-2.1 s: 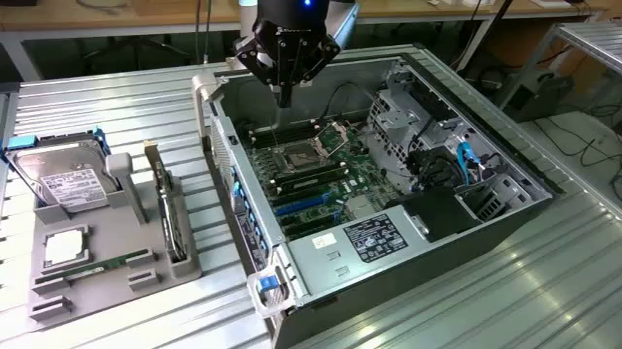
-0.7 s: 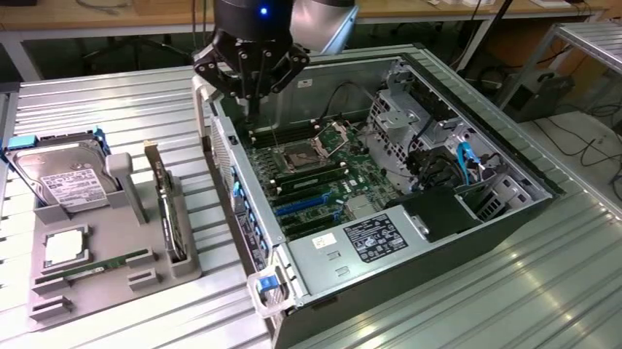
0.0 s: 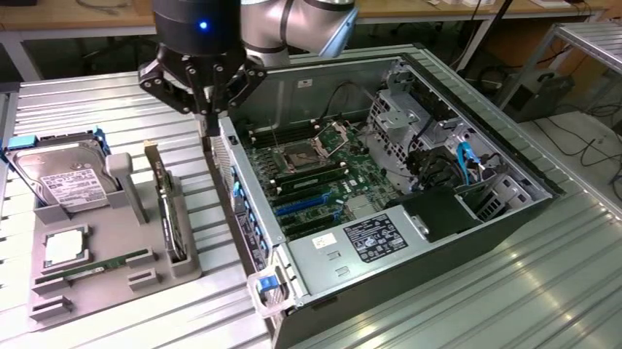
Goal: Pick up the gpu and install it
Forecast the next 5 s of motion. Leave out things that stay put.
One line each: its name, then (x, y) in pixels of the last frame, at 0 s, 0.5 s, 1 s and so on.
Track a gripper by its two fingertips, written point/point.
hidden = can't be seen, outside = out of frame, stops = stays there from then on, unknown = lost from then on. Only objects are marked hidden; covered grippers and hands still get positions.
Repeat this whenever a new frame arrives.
gripper: (212, 134)/(211, 134) (192, 143)/(191, 144) (173, 152)/(172, 152) (161, 162)/(161, 162) (161, 162)/(160, 162) (161, 162)/(160, 162) (161, 162)/(160, 162) (169, 160)/(151, 163) (167, 165)/(144, 169) (167, 171)/(143, 175) (169, 179)/(146, 184)

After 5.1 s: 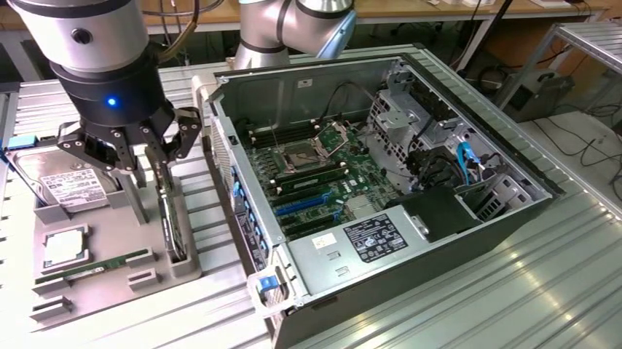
gripper: (169, 181)/(147, 185) (170, 185)/(148, 189) (172, 189)/(150, 194) (173, 193)/(151, 198) (174, 197)/(153, 202) (175, 202)/(155, 206) (176, 206)/(156, 210) (176, 209)/(156, 214) stops

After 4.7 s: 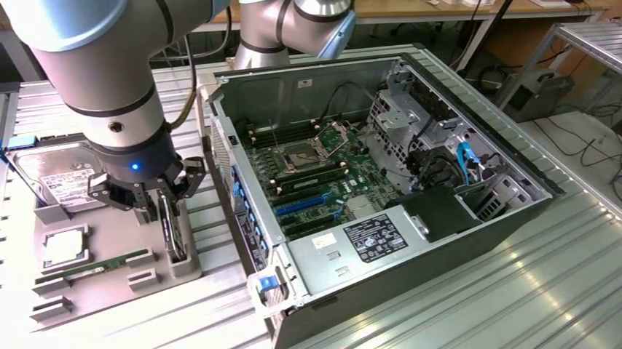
graphics card: (167, 210) (167, 210) (167, 210) (167, 210) (167, 210) (167, 210) (167, 210) (166, 205) (162, 197) (159, 187) (159, 176)
gripper: (177, 213)/(158, 217) (177, 213)/(158, 218) (176, 214)/(159, 218) (174, 215)/(162, 218) (173, 215)/(161, 218) (173, 215)/(161, 218) (173, 214)/(161, 218) (171, 209)/(158, 212) (167, 197)/(154, 200) (164, 183)/(150, 187) (164, 172)/(149, 176)

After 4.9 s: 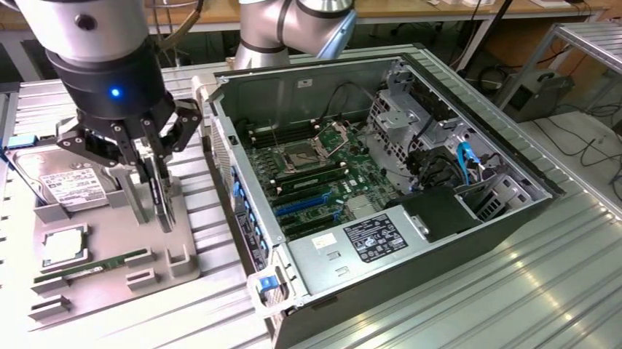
graphics card: (157, 178) (167, 165) (177, 153) (196, 137) (221, 119) (247, 106) (273, 97) (305, 95) (320, 100) (332, 100) (338, 101)
gripper: (164, 174)/(149, 178) (168, 163)/(152, 167) (181, 149)/(165, 153) (205, 129)/(189, 132) (229, 109)/(212, 112) (257, 88)/(241, 91) (282, 82)/(266, 84) (311, 84)/(297, 87) (326, 86)/(313, 88) (340, 87)/(328, 89) (352, 91)/(341, 94)

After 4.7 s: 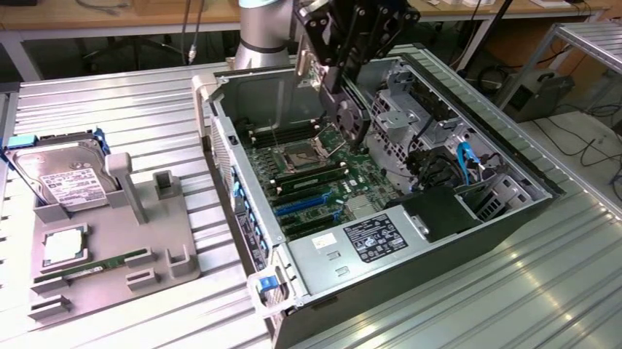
gripper: (346, 88)/(334, 90) (353, 93)/(342, 95) (353, 93)/(342, 95) (353, 93)/(342, 95) (354, 93)/(342, 95) (352, 93)/(342, 97) (350, 94)/(341, 99) (348, 96)/(340, 101) (346, 97)/(339, 103) stops

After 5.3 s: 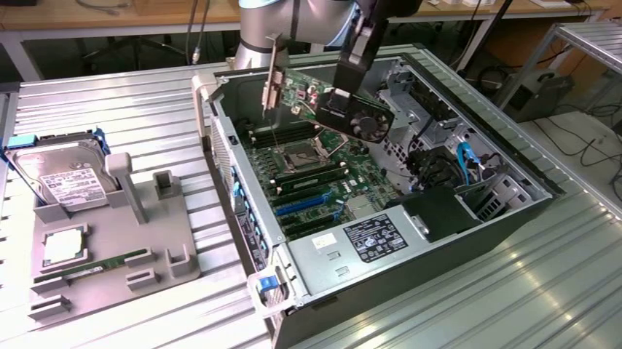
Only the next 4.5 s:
graphics card: (327, 104) (326, 106) (325, 109) (324, 111) (328, 112) (331, 113) (330, 118) (330, 122) (331, 125) (332, 127)
gripper: (342, 101)/(339, 109) (340, 103)/(339, 111) (339, 104)/(339, 113) (338, 107)/(340, 115) (343, 106)/(346, 115) (347, 106)/(350, 115) (346, 110)/(350, 119) (345, 113)/(350, 122) stops

